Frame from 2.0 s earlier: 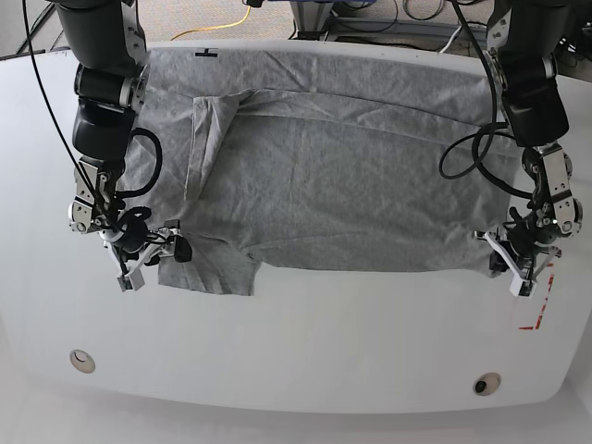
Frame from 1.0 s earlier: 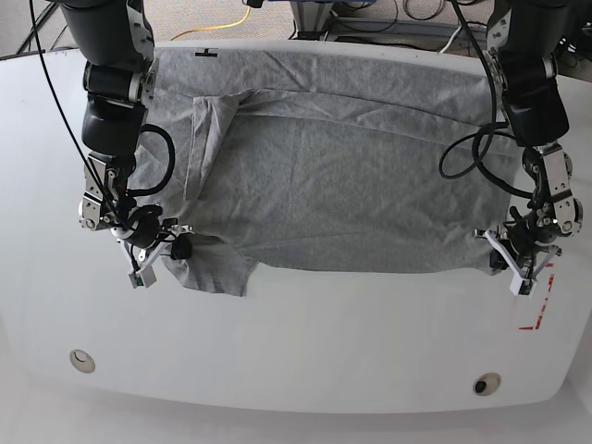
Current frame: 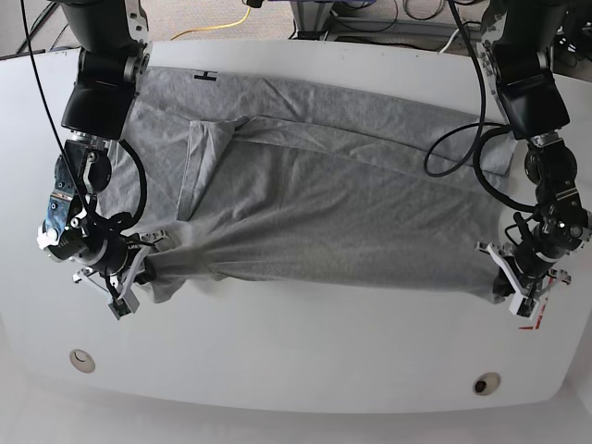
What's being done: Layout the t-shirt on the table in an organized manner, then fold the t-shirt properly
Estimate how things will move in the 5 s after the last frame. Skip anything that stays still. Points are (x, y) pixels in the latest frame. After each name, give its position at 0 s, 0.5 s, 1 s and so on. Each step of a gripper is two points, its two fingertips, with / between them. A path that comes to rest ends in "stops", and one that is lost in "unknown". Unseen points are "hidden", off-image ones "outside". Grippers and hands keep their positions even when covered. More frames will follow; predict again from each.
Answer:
grey t-shirt: (300, 183) (300, 167) (303, 155) (302, 154) stops
robot's left gripper: (500, 296)/(498, 295) (493, 264)/(492, 263) (493, 258)/(492, 257) (498, 260)/(496, 260) (501, 260)/(500, 259) (504, 246)/(502, 244) (520, 228)/(496, 216) (565, 240)/(524, 217) outside/(549, 249) (581, 271)/(536, 248) (579, 267)/(535, 243)
robot's right gripper: (149, 277)/(147, 278) (136, 246)/(134, 247) (148, 214)/(146, 215) (166, 180)/(164, 181) (172, 172)/(170, 173) (176, 159)/(174, 160) (191, 144)/(163, 156) (173, 150)/(122, 172) (186, 180)/(134, 199) (210, 168)/(163, 183) (194, 168)/(184, 171)

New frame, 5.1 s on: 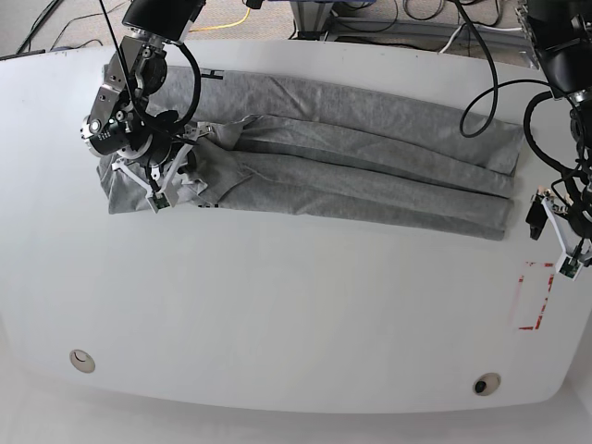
grey t-shirt: (302, 151) (302, 151) (302, 151) (302, 151) (302, 151) (302, 151) (302, 153) (301, 164) (298, 174) stops
robot's left gripper: (579, 266)/(535, 243) (579, 267)/(534, 243) (579, 266)/(534, 243) (577, 264)/(533, 240) (539, 248)/(491, 222) (501, 215)/(491, 210) (489, 182)/(489, 182) (488, 168)/(488, 168) (517, 202)/(515, 201) (575, 211)/(527, 207) (532, 192)/(491, 189)
robot's right gripper: (191, 167)/(187, 168) (182, 152)/(177, 153) (194, 123)/(190, 124) (203, 116)/(184, 122) (186, 126)/(146, 141) (166, 161)/(162, 163) (176, 146)/(176, 147) (170, 171)/(169, 172) (166, 183)/(165, 183) stops

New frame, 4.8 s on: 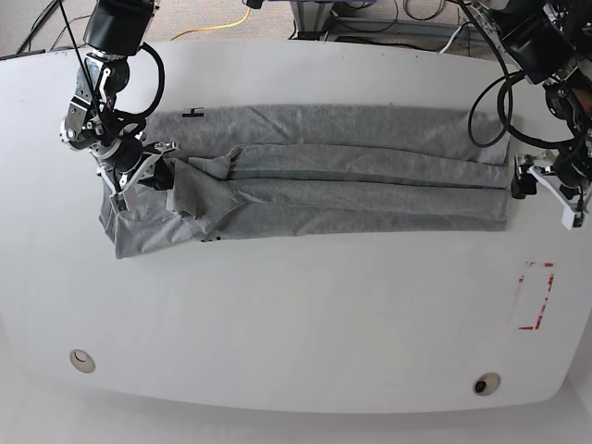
grey t-shirt: (298, 174) (298, 174) (298, 174) (298, 174) (298, 174) (293, 173) (288, 173) (271, 174) (252, 175) (244, 175) (240, 175)
robot's left gripper: (556, 200)/(513, 198) (517, 191)/(477, 183) (502, 193)/(461, 182) (485, 189)/(471, 185) (478, 186)/(475, 186) (492, 192)/(489, 190) (475, 194)/(471, 192) (395, 197)/(392, 194) (336, 214)/(333, 211) (305, 201)/(302, 197) (297, 203)/(294, 199)

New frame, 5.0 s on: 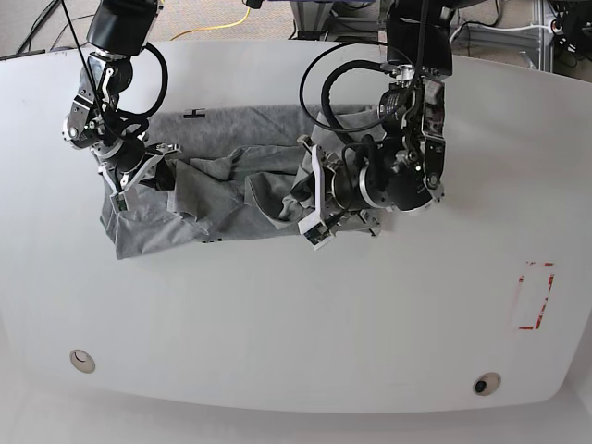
robot's left gripper: (297, 203)/(294, 199) (292, 210)/(289, 207) (279, 195)/(276, 191) (255, 207)/(233, 176) (258, 223)/(232, 179) (335, 228)/(308, 191) (325, 192)/(301, 155) (319, 181)/(297, 142) (316, 170)/(307, 154) (317, 165)/(316, 163) (275, 147)/(275, 147)

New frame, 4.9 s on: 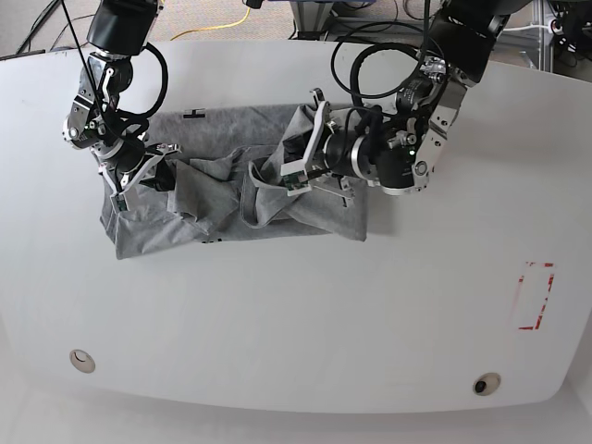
robot's left gripper: (284, 150)/(284, 149) (237, 150)/(237, 149) (226, 175)/(225, 171) (323, 220)/(305, 182) (326, 186)/(312, 154) (317, 164)/(303, 132) (306, 160)/(294, 128) (288, 146)/(287, 144) (229, 164)/(229, 162) (211, 162)/(208, 149) (210, 183)/(201, 133)

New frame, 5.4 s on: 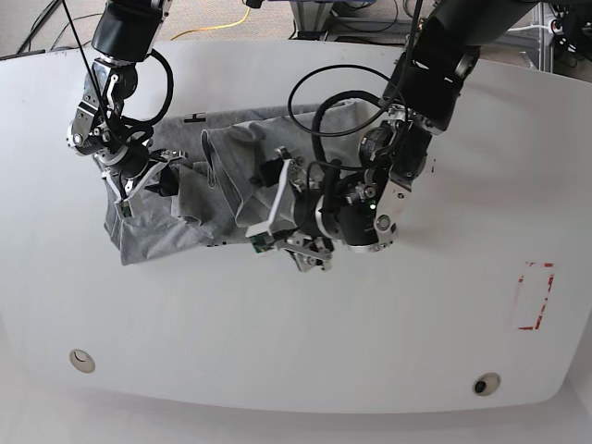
robot's left gripper: (259, 232)/(242, 184) (300, 240)/(284, 207) (258, 218)/(244, 186) (252, 228)/(235, 192) (257, 238)/(232, 191) (262, 240)/(231, 201) (249, 232)/(217, 195) (246, 228)/(220, 197) (234, 213)/(233, 212) (233, 237)/(232, 236) (232, 251)/(231, 249)

